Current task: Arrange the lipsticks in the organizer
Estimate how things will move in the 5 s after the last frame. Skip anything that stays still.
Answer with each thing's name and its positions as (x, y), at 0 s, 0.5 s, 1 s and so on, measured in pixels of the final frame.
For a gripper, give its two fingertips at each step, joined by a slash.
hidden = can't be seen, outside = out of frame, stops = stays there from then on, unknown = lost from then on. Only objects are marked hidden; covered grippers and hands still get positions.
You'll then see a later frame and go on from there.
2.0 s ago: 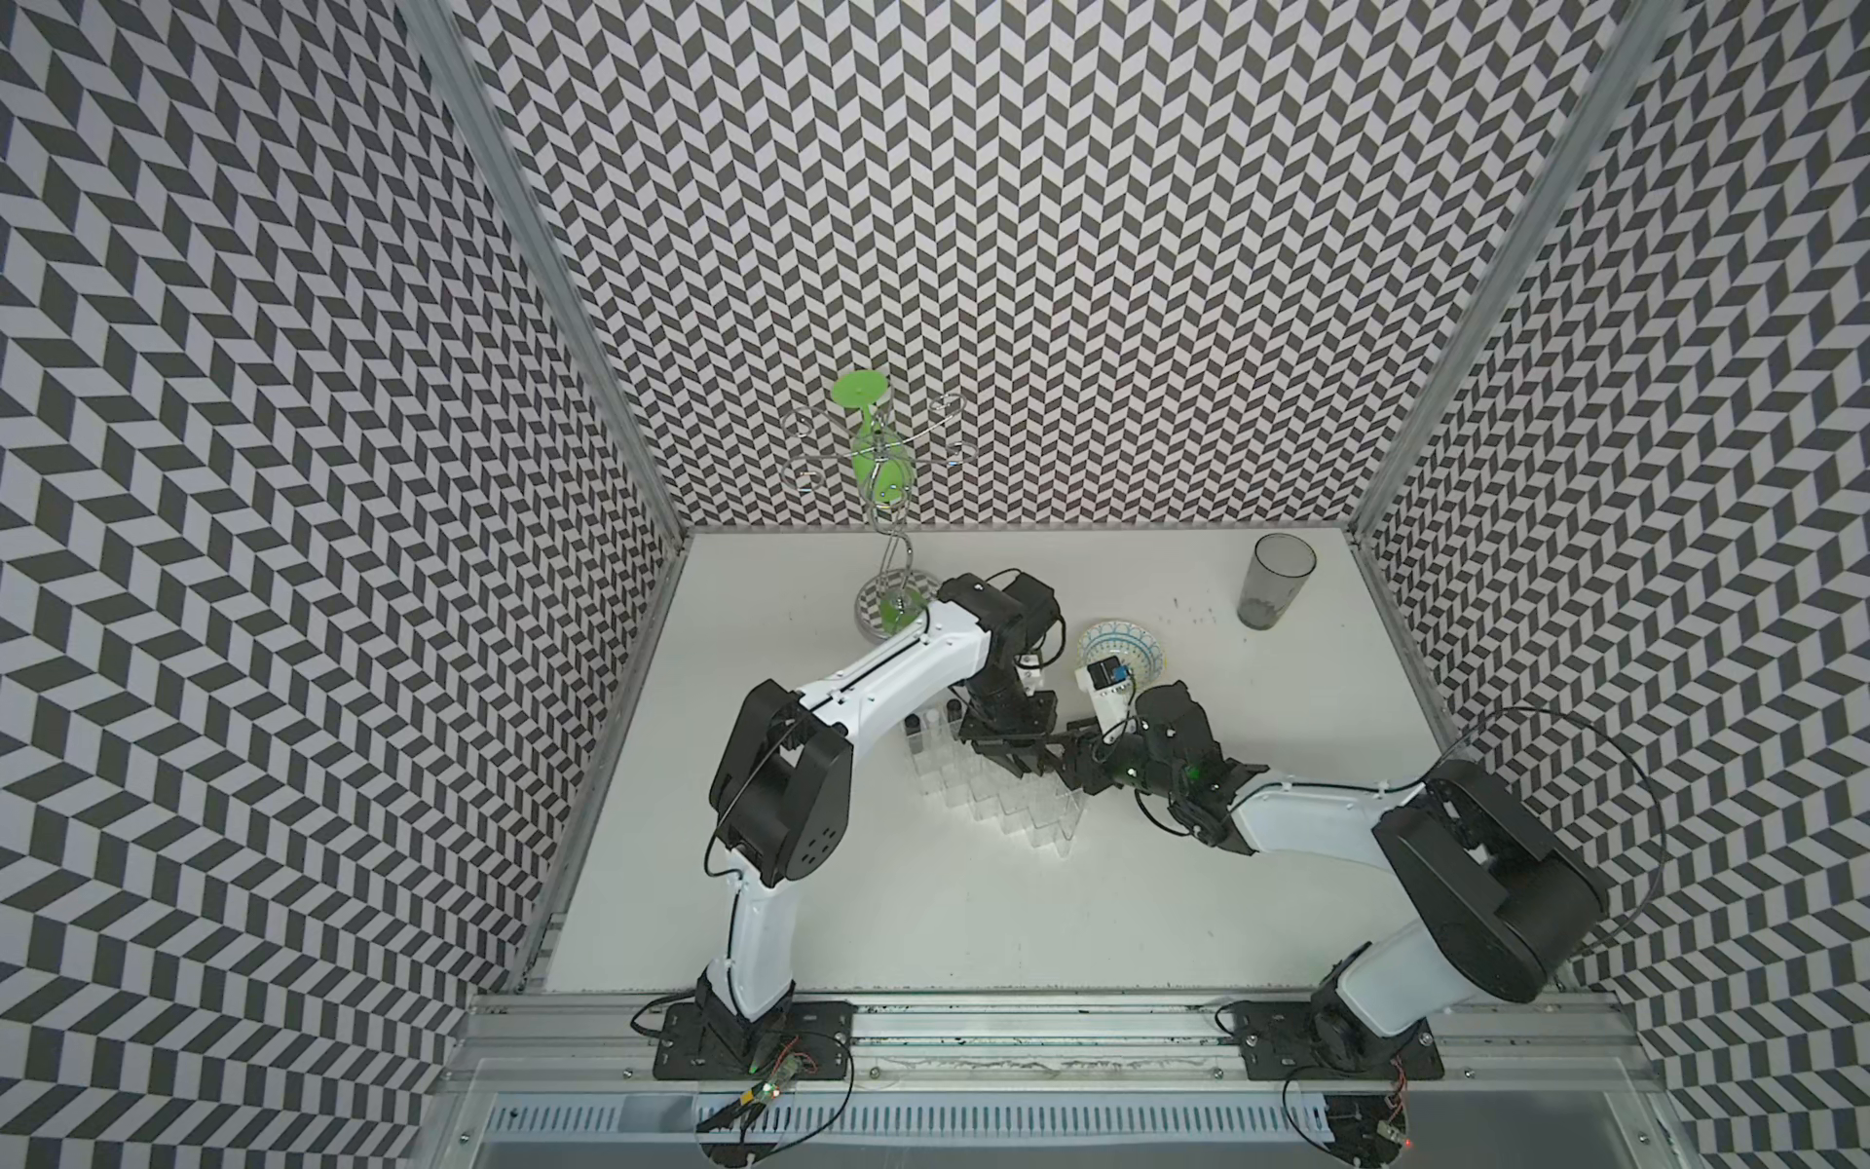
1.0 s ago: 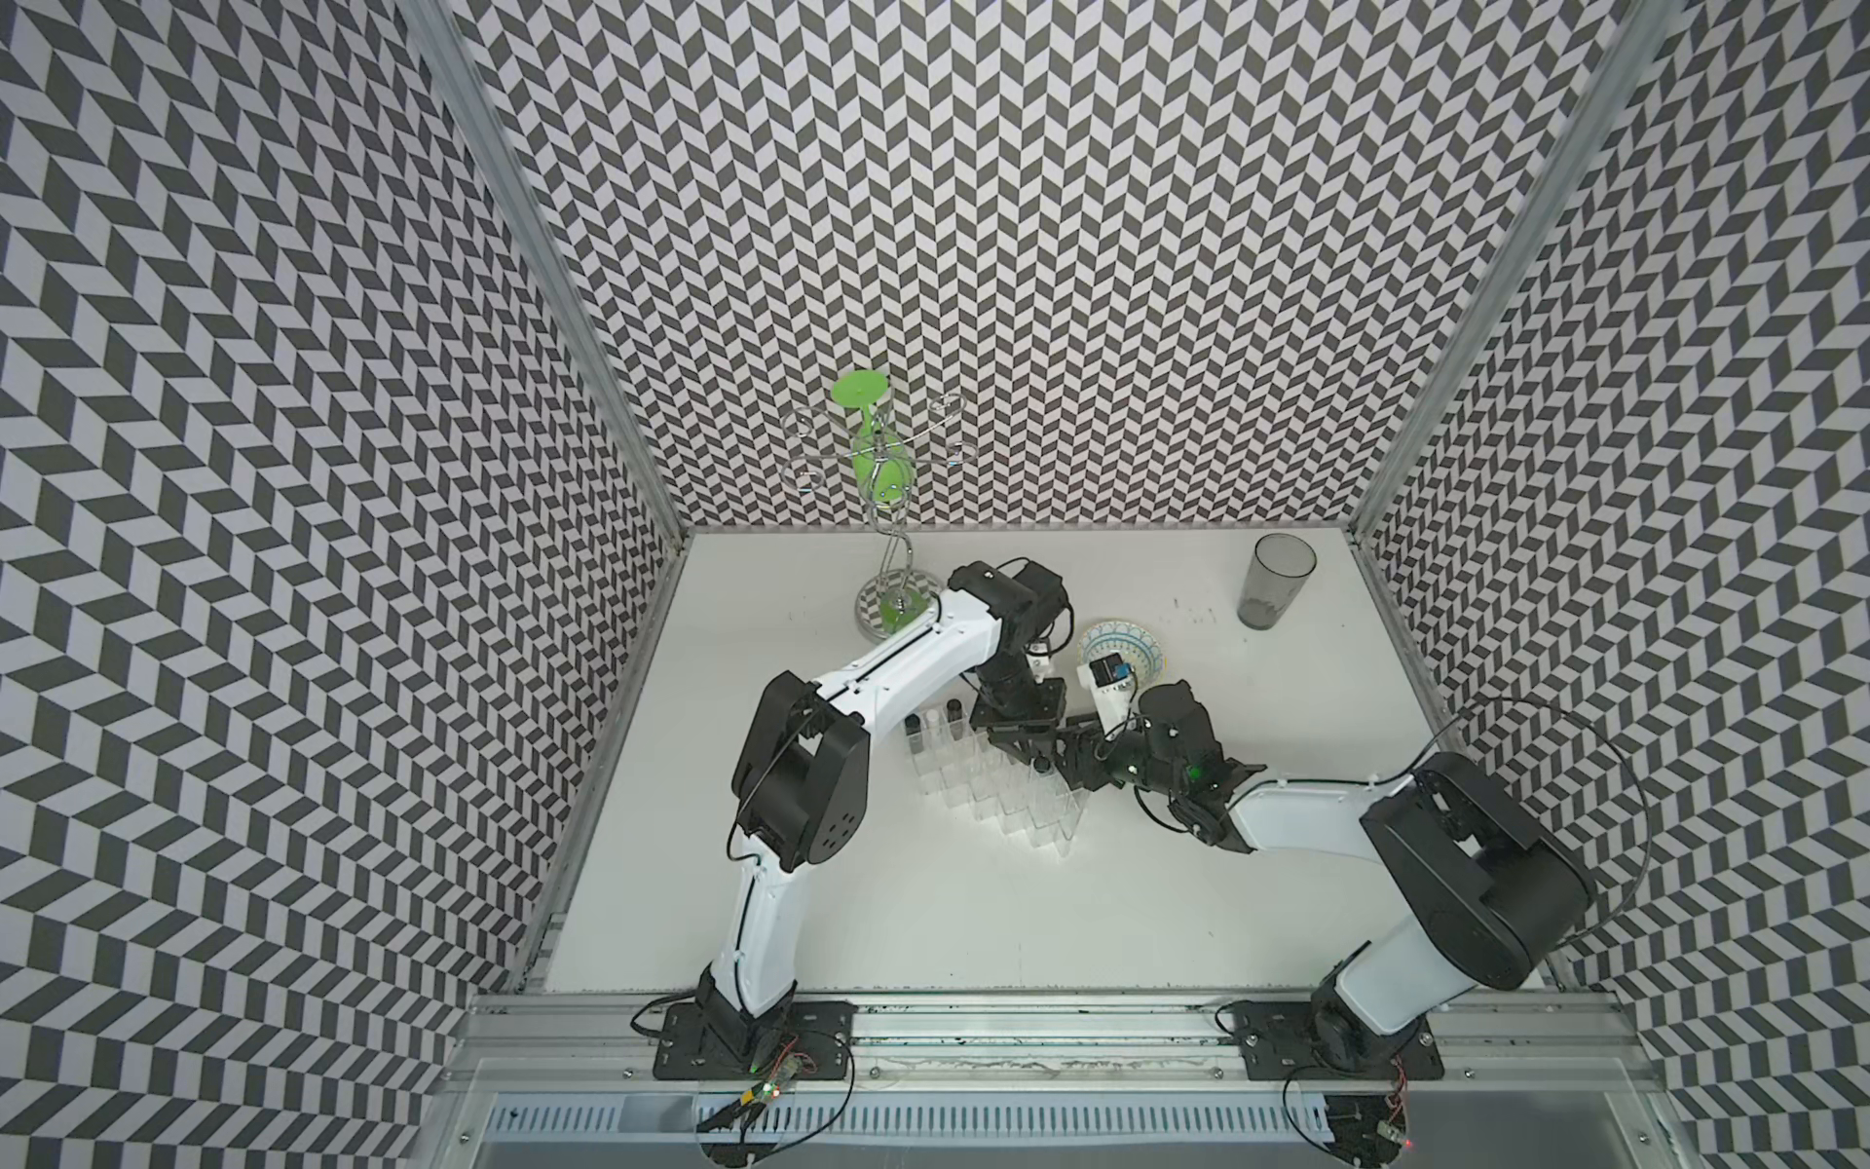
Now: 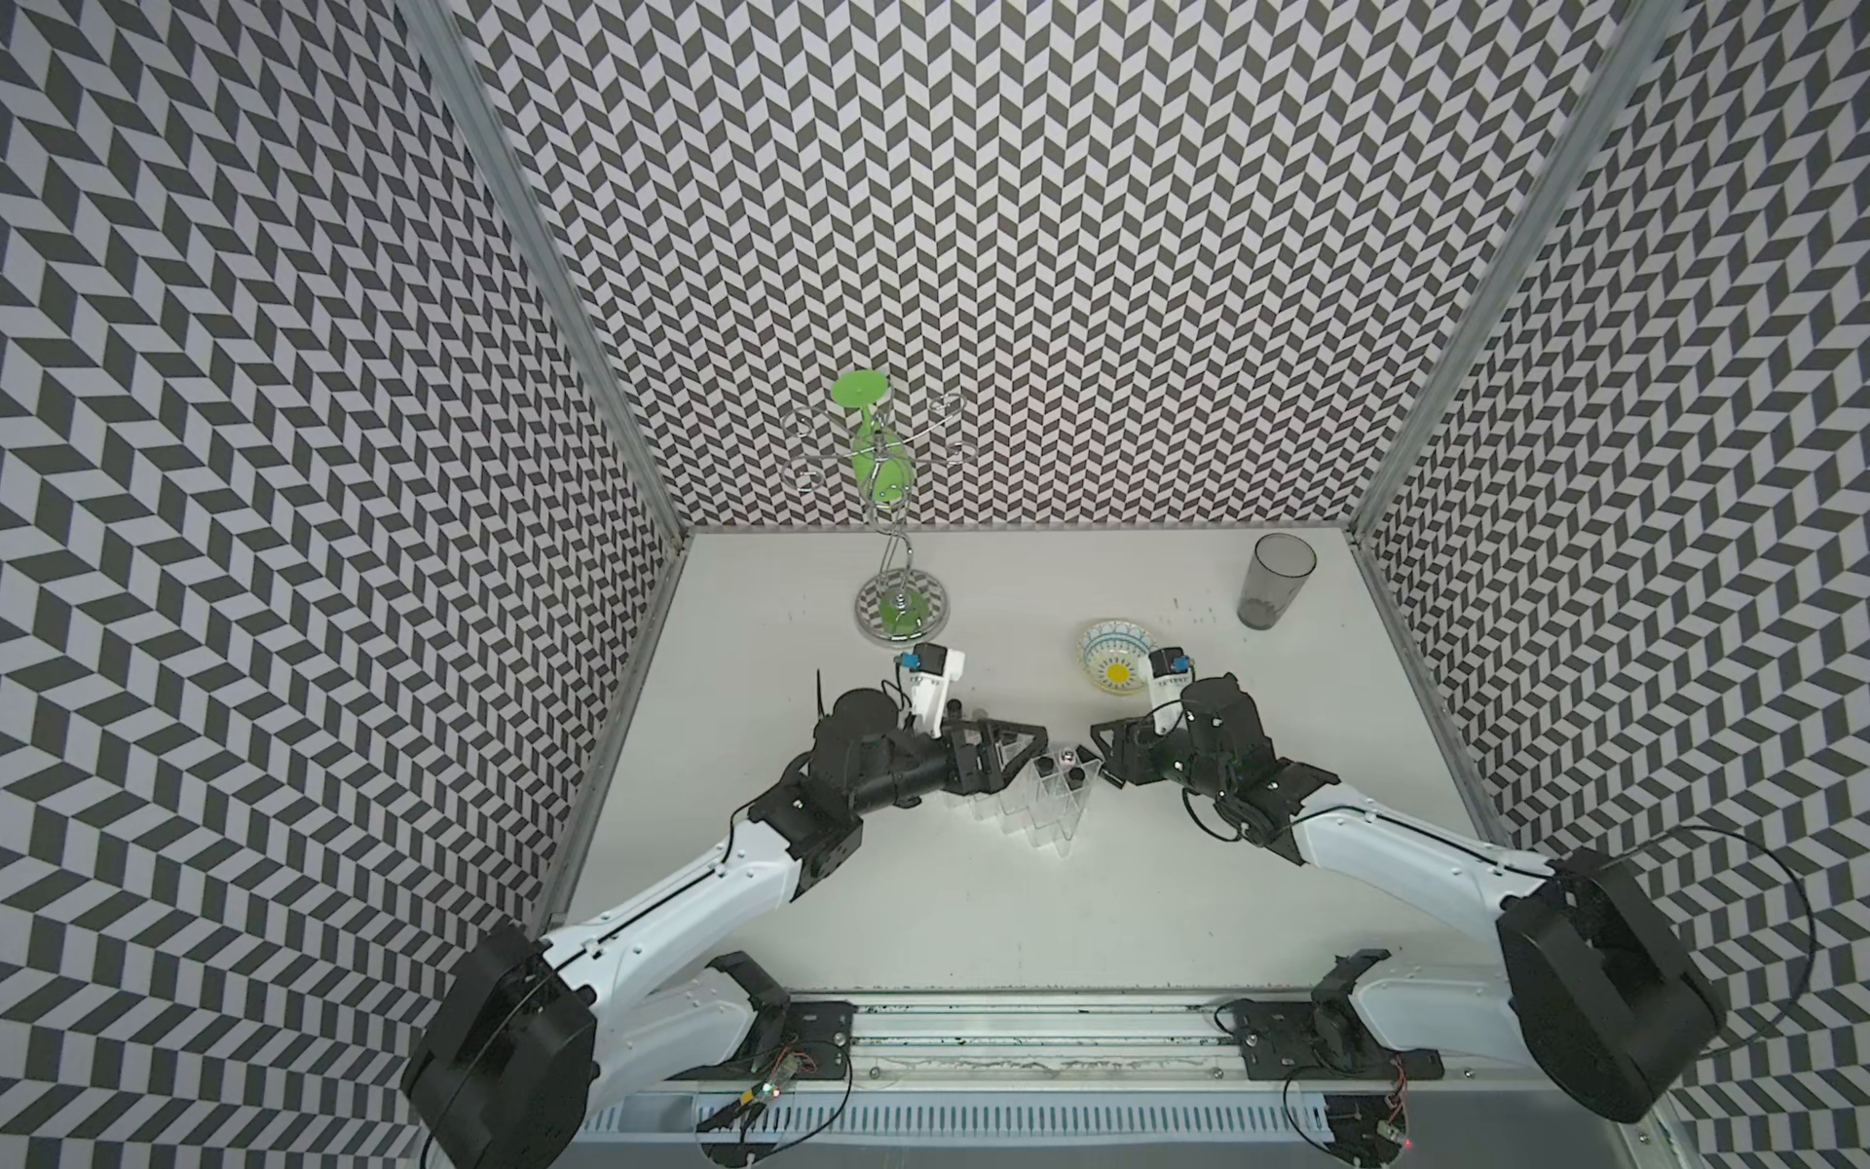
black lipstick tube: (1090, 754) (1092, 756) (1099, 751) (1101, 751) (1118, 756) (1115, 762) (1108, 796) (1101, 829) (1093, 841) (1077, 818) (1057, 789)
robot's left gripper: (1001, 728)/(1044, 732) (963, 695)/(1004, 712) (948, 692)/(992, 715) (952, 705)/(996, 726) (951, 708)/(994, 729) (1022, 746)/(1065, 822) (1067, 770)/(1096, 852) (1087, 785)/(1108, 861) (1103, 812)/(1112, 868) (1107, 843)/(1109, 862) (1098, 813)/(1103, 831)
robot's right gripper: (1092, 730)/(1128, 724) (1097, 768)/(1129, 765) (1105, 773)/(1132, 770) (1111, 774)/(1138, 772) (1116, 773)/(1129, 772) (1120, 773)/(1132, 770) (1129, 844)/(1139, 840) (1119, 855)/(1127, 851) (1103, 859)/(1111, 856) (1100, 859)/(1107, 855) (1089, 829)/(1113, 819)

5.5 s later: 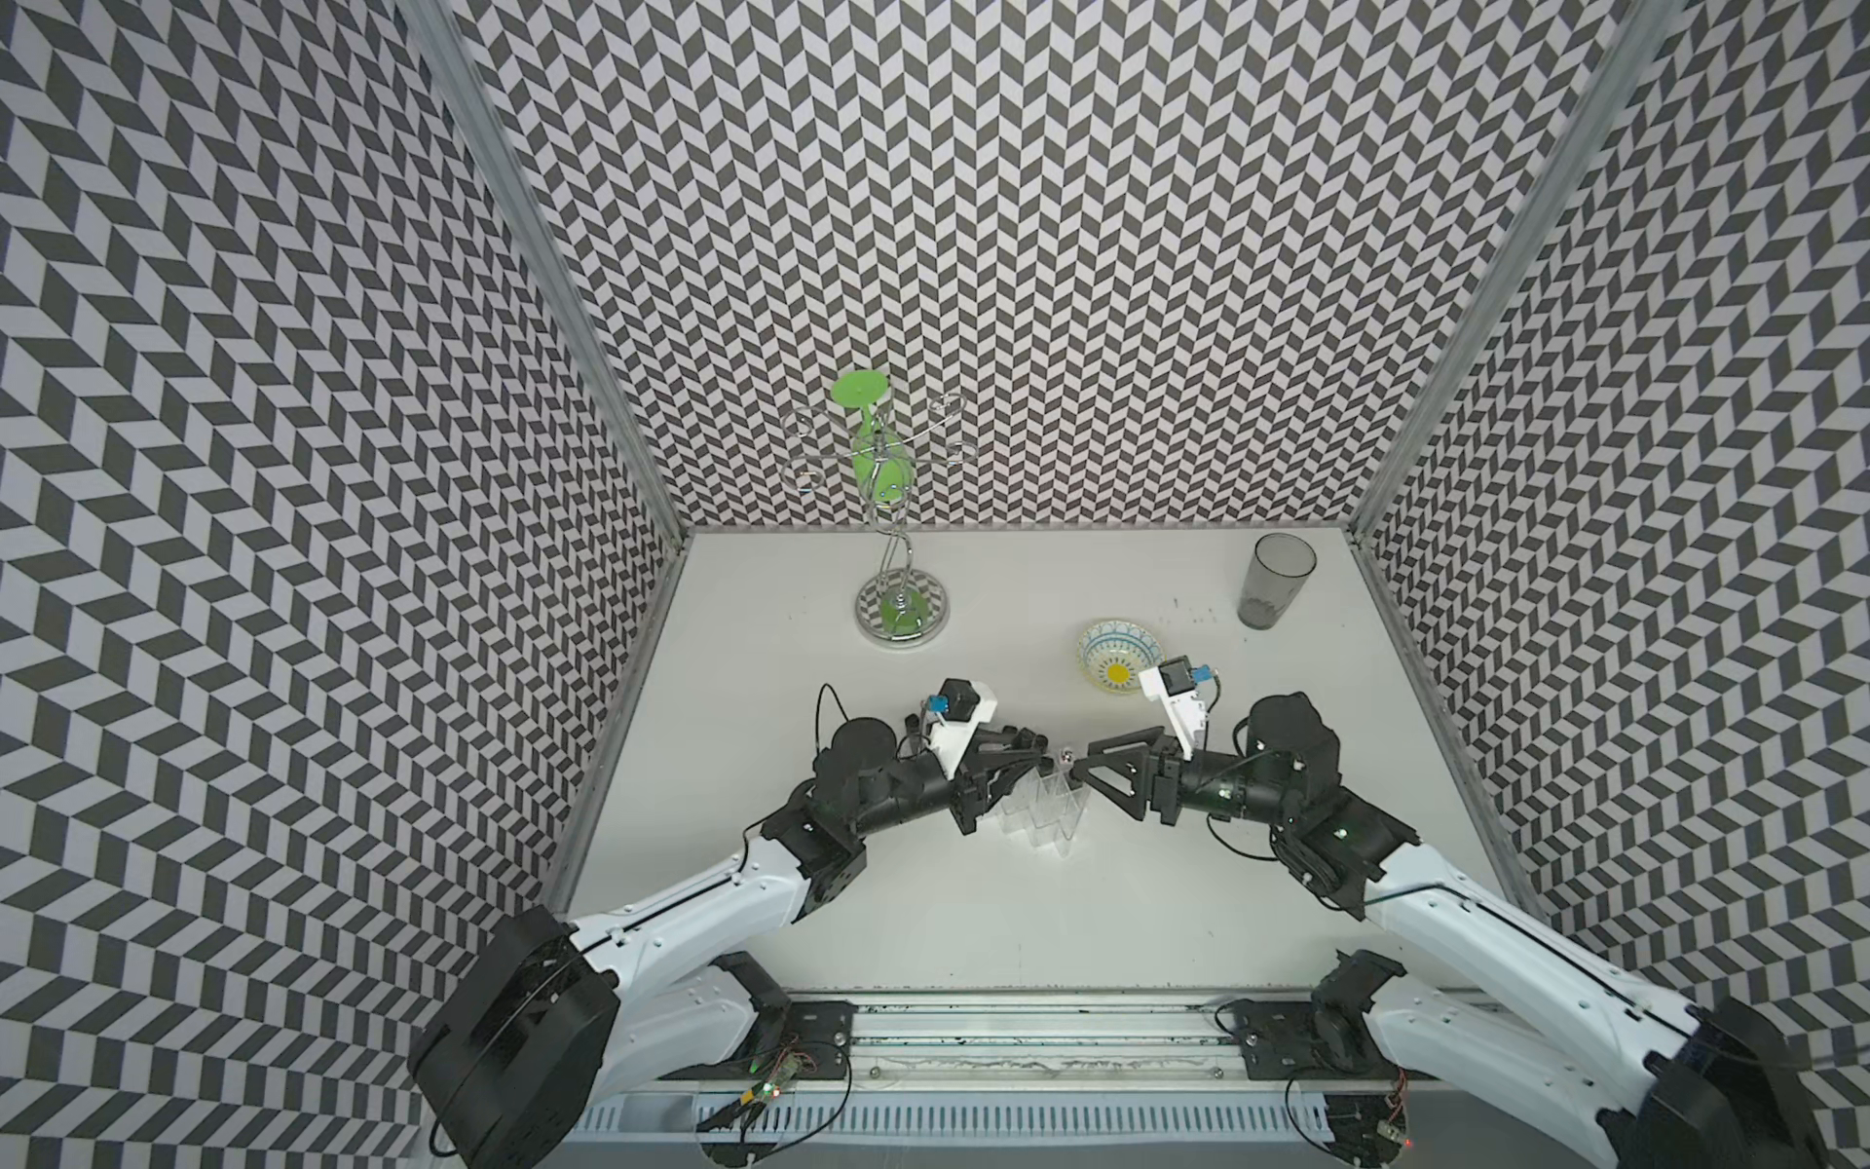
black lipstick tube: (1037, 760) (1037, 743) (1028, 742) (1014, 740) (988, 726) (961, 713) (973, 729) (983, 743) stops
robot's left gripper: (1031, 744)/(1040, 757) (1028, 738)/(1035, 748) (1027, 736)/(1035, 746) (1016, 731)/(1030, 748) (923, 704)/(969, 725) (877, 719)/(923, 723) (876, 710)/(921, 717) (879, 714)/(924, 720) (794, 651)/(865, 642) (740, 684)/(817, 676) (725, 673)/(797, 662)
robot's right gripper: (1073, 769)/(1087, 753) (1031, 733)/(1043, 713) (996, 731)/(1004, 716) (989, 723)/(995, 716) (985, 715)/(994, 708) (965, 705)/(977, 698) (969, 710)/(981, 701) (971, 738)/(998, 718) (1029, 664)/(1105, 636) (1230, 658)/(1311, 659) (1227, 680)/(1303, 681)

